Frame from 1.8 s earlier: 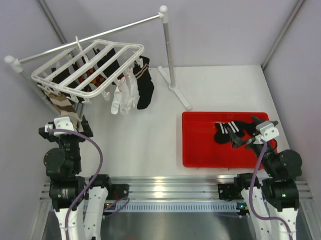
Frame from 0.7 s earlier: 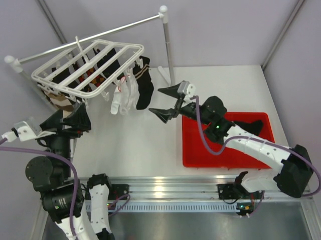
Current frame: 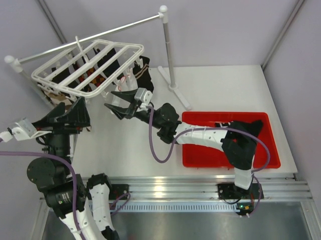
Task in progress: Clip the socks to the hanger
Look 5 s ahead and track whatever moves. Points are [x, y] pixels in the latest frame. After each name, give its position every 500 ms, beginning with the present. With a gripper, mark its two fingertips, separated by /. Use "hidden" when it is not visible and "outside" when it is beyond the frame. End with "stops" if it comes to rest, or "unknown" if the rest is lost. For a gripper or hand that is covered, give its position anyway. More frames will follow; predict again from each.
robot's left gripper: [62, 102]/[80, 96] [60, 99]/[79, 94] [71, 92]/[91, 91] [85, 101]/[103, 102] [85, 104]/[99, 102] [86, 102]/[99, 100] [89, 99]/[100, 97] [90, 96]/[100, 95] [95, 94]/[97, 94] stops
robot's right gripper: [104, 104]/[110, 93] [101, 99]/[104, 93] [100, 104]/[101, 101] [98, 105]/[99, 102] [97, 108]/[98, 105] [97, 107]/[98, 104] [97, 105]/[97, 101] [97, 103]/[97, 100] [97, 103]/[97, 99] [106, 121]/[108, 101] [170, 112]/[177, 95]

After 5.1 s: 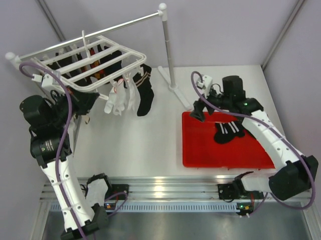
white plastic clip hanger: [88, 64] [90, 64] [91, 64] [91, 64] [91, 63] [92, 63] [94, 62] [99, 61] stops
black sock with white stripes: [245, 127] [245, 127] [245, 127] [245, 127] [246, 127] [232, 115] [173, 106] [136, 122] [125, 112] [125, 112] [122, 112]
robot's right gripper: [190, 114]/[199, 100] [233, 131]/[238, 122] [235, 131]/[237, 121] [233, 131]/[234, 126] [234, 125]/[234, 124] [222, 103]/[222, 102] [165, 99]/[165, 98] [131, 106]/[131, 106] [121, 104]/[121, 103] [120, 104]/[120, 104] [118, 105]/[118, 105]

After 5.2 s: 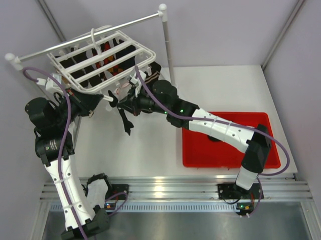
black sock with white stripes: [121, 113] [119, 113] [120, 109] [126, 104] [130, 102] [130, 105] [131, 108] stops
robot's left gripper: [101, 95]/[101, 95] [101, 94]/[101, 94] [98, 98]/[106, 96] [87, 100]/[96, 97] [86, 96]/[93, 93] [93, 90]/[95, 90] [96, 90]/[96, 90] [97, 91]/[97, 91] [98, 92]/[98, 92] [98, 92]/[98, 92] [98, 97]/[103, 96]
robot's right gripper: [117, 105]/[117, 104] [114, 105]/[114, 104] [116, 101]/[116, 101] [123, 92]/[124, 91] [127, 89]/[128, 88] [127, 94]/[128, 93] [129, 98]/[132, 91] [109, 112]/[111, 104] [107, 105]/[111, 97] [104, 101]/[107, 96] [104, 101]/[105, 98]

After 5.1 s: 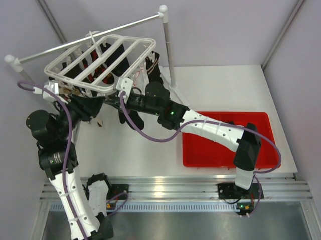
black sock with white stripes: [223, 131] [223, 131] [223, 131] [223, 131] [223, 131] [223, 131] [223, 131] [223, 131] [223, 131] [231, 129] [233, 131]
robot's right gripper: [104, 101]/[105, 98] [106, 103]/[106, 100] [105, 103]/[106, 100] [104, 102]/[105, 99] [105, 101]/[105, 98] [123, 129]/[127, 108] [190, 123]/[197, 111] [217, 128]/[223, 122] [217, 127]/[220, 124] [225, 123]/[225, 123] [240, 119]/[241, 118]

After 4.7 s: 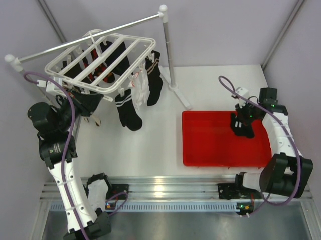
black sock with white stripes: [242, 127] [226, 135] [212, 140] [212, 140] [212, 140] [209, 130] [182, 120] [144, 132] [131, 127] [128, 122] [128, 119]
robot's right gripper: [237, 120]/[237, 119] [220, 129]/[221, 129] [201, 137]/[206, 129] [206, 145]/[204, 134] [204, 139]/[204, 138] [204, 124]/[204, 124] [177, 106]/[177, 106] [137, 115]/[137, 114] [120, 115]/[120, 114] [120, 111]/[120, 110] [118, 109]/[119, 108]

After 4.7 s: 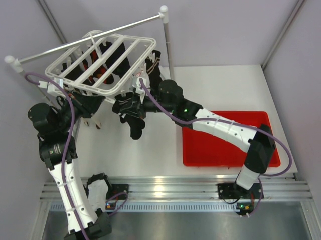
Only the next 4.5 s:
black sock with white stripes: [131, 110] [130, 111] [130, 111] [131, 110] [130, 109] [131, 109] [132, 109] [134, 107] [140, 106] [136, 104]
black sock with white stripes: [129, 120] [127, 119] [126, 118] [126, 117] [125, 115] [126, 115] [123, 115] [117, 113] [123, 113] [120, 109]
robot's left gripper: [103, 96]/[104, 96] [103, 97]/[104, 96] [104, 97]/[105, 96] [103, 97]/[105, 96] [100, 98]/[107, 96] [96, 105]/[109, 102] [98, 119]/[115, 120] [92, 124]/[112, 128] [88, 115]/[109, 120] [88, 117]/[107, 120]
robot's right gripper: [120, 110]/[120, 110] [117, 106]/[117, 106] [116, 105]/[116, 105] [115, 104]/[115, 104] [114, 101]/[115, 100] [115, 100]/[115, 99] [123, 115]/[126, 103] [158, 112]/[167, 92] [205, 111]/[223, 96] [215, 116]/[235, 106]

